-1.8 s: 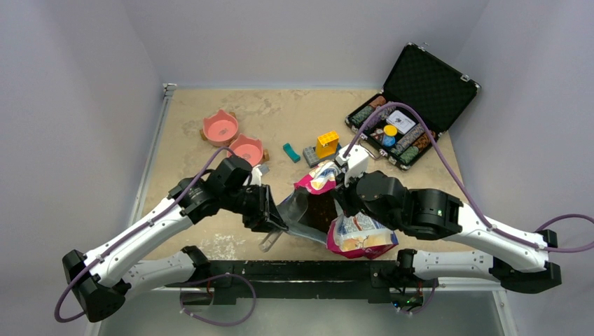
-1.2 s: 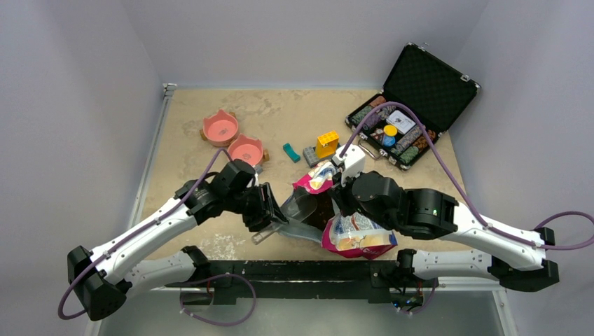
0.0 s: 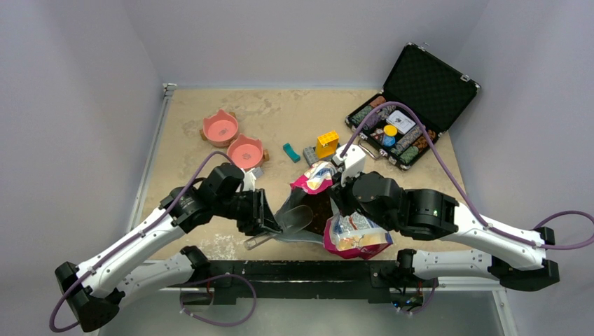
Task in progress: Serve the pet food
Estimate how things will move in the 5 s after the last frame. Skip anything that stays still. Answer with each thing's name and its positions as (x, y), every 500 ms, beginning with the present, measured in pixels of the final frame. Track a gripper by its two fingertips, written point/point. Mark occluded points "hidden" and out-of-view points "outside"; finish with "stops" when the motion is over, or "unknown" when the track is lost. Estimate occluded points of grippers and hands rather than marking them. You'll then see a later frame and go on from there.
clear plastic scoop: (283, 226) (275, 230) (279, 227) (291, 211) hidden hidden (323, 201) (317, 198) (315, 197) (316, 196) (319, 189)
pink and white pet food bag: (338, 215) (338, 215) (336, 215) (332, 215) (344, 215) (356, 212) (358, 209) stops
robot's left gripper: (276, 235)/(281, 232) (267, 241)/(272, 240) (277, 231)/(282, 228) (288, 221)/(294, 216) (331, 213)/(335, 210) (326, 208)/(328, 207) (314, 209)/(315, 209) (309, 195)/(313, 192) (304, 206)/(308, 203) (309, 203)/(312, 200) (310, 195)/(312, 192)
robot's right gripper: (328, 189)/(328, 189) (325, 189)/(325, 189) (325, 187)/(325, 187) (321, 186)/(321, 186) (341, 182)/(341, 182) (354, 181)/(354, 181) (362, 179)/(362, 179) (361, 178)/(361, 178) (361, 178)/(361, 178) (362, 177)/(362, 177) (375, 178)/(375, 178)

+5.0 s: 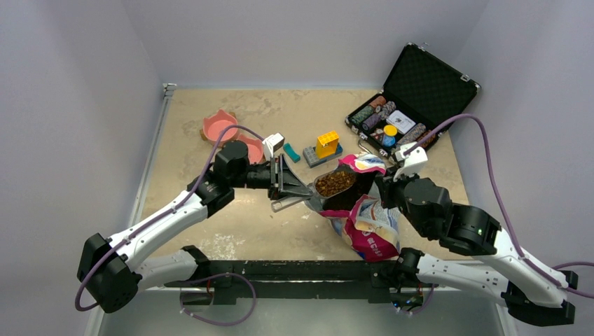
clear plastic scoop: (319, 189) (322, 184) (316, 174) (299, 138) (259, 116) (221, 112) (207, 123) (207, 135) (208, 134) (212, 133) (213, 129)
robot's left gripper: (310, 196)/(312, 193) (312, 191)/(313, 188) (307, 194)/(308, 191) (291, 143)/(291, 140) (247, 119)/(246, 115) (216, 120)/(214, 115) (205, 132)/(203, 128) (203, 142)/(203, 137) (204, 140)/(204, 135) (205, 138)/(207, 132) (208, 131)/(213, 127)

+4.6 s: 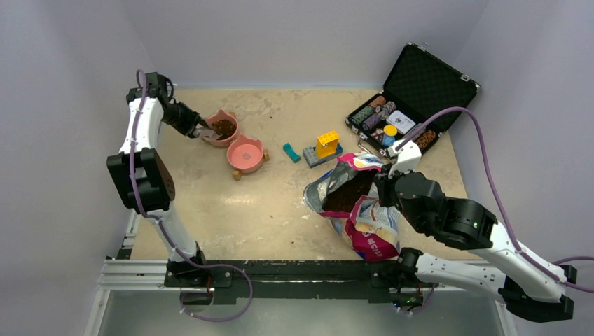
clear plastic scoop: (213, 131) (213, 128) (253, 155) (290, 189) (320, 204) (334, 203) (329, 203) (323, 200) stops
robot's left gripper: (209, 135)/(212, 130) (210, 130)/(215, 125) (259, 171)/(265, 168) (291, 210)/(298, 209) (323, 218)/(329, 215) (340, 215)/(343, 213) (323, 206)/(326, 204) (309, 206)/(313, 203) (305, 203)/(310, 201) (313, 200)/(315, 196) (311, 200)/(312, 198)
robot's right gripper: (374, 177)/(374, 177) (373, 177)/(373, 177) (363, 177)/(363, 177) (347, 179)/(347, 179) (350, 183)/(350, 183) (364, 184)/(364, 184) (369, 181)/(369, 181) (369, 181)/(369, 181) (368, 181)/(368, 181) (368, 181)/(368, 181) (378, 182)/(378, 182)

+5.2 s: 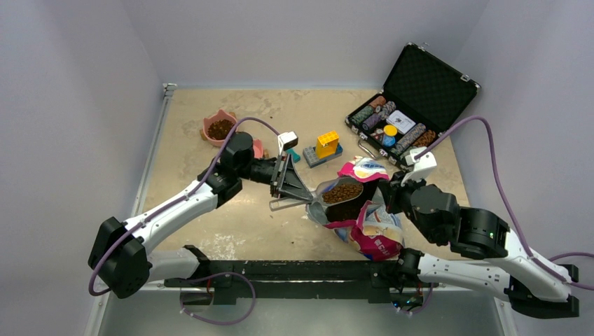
clear plastic scoop: (323, 196) (316, 179) (289, 152) (252, 145) (240, 151) (235, 153) (232, 157) (230, 157) (232, 159) (260, 180) (293, 196)
robot's left gripper: (311, 200)/(312, 198) (307, 190)/(306, 188) (281, 138)/(280, 134) (244, 141)/(244, 137) (239, 160)/(239, 155) (231, 158)/(231, 154) (227, 164)/(228, 159) (225, 163)/(228, 158) (219, 160)/(224, 156) (257, 178)/(262, 175) (300, 192)/(306, 191)
robot's right gripper: (379, 182)/(379, 182) (381, 182)/(381, 182) (380, 183)/(380, 183) (372, 181)/(372, 181) (380, 174)/(380, 174) (382, 175)/(382, 175) (382, 177)/(382, 177) (381, 177)/(381, 177) (378, 176)/(378, 176) (363, 175)/(363, 175) (359, 175)/(359, 175)

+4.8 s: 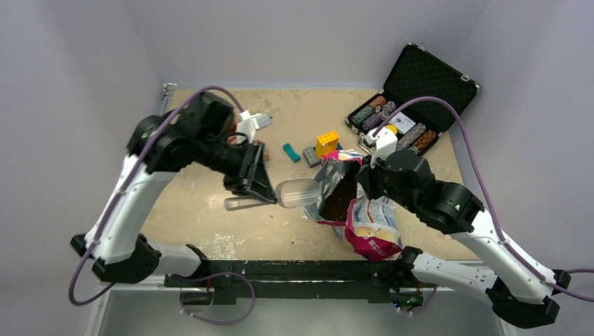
clear plastic scoop: (280, 196) (319, 196) (339, 197) (335, 194) (328, 194) (327, 187) (316, 178) (301, 150) (267, 121) (243, 135) (236, 152)
robot's left gripper: (273, 200)/(277, 199) (326, 205)/(332, 204) (342, 209)/(346, 207) (330, 200)/(331, 198) (317, 196)/(318, 195) (315, 191)/(316, 189) (306, 186)/(307, 183) (288, 158)/(288, 155) (262, 127)/(261, 123) (235, 138)/(234, 133) (231, 158)/(230, 154)
robot's right gripper: (357, 175)/(357, 175) (362, 176)/(362, 176) (369, 175)/(369, 175) (376, 172)/(376, 172) stops

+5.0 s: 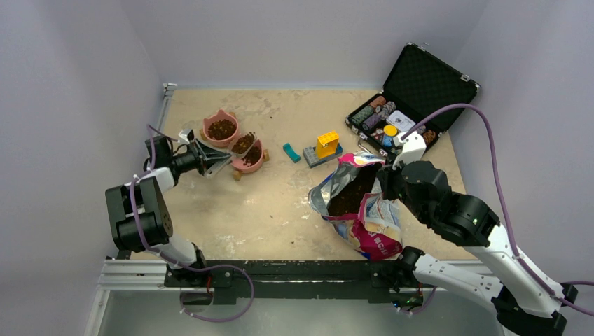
clear plastic scoop: (236, 151) (233, 159) (235, 157) (238, 154) (266, 168) (309, 183) (333, 193) hidden (338, 195) (333, 188) (328, 187)
robot's left gripper: (231, 159)/(230, 155) (228, 166)/(229, 162) (228, 164)/(232, 160) (227, 160)/(233, 157) (270, 179)/(276, 178) (312, 189)/(318, 189) (329, 201)/(336, 202) (344, 217)/(349, 216) (334, 200)/(336, 198) (320, 189)/(323, 187) (314, 190)/(317, 188)
robot's right gripper: (378, 172)/(378, 172) (378, 172)/(378, 172) (377, 172)/(377, 172) (376, 172)/(376, 172) (362, 167)/(362, 167) (359, 169)/(359, 169) (364, 170)/(364, 170) (368, 174)/(368, 174) (378, 173)/(378, 173) stops

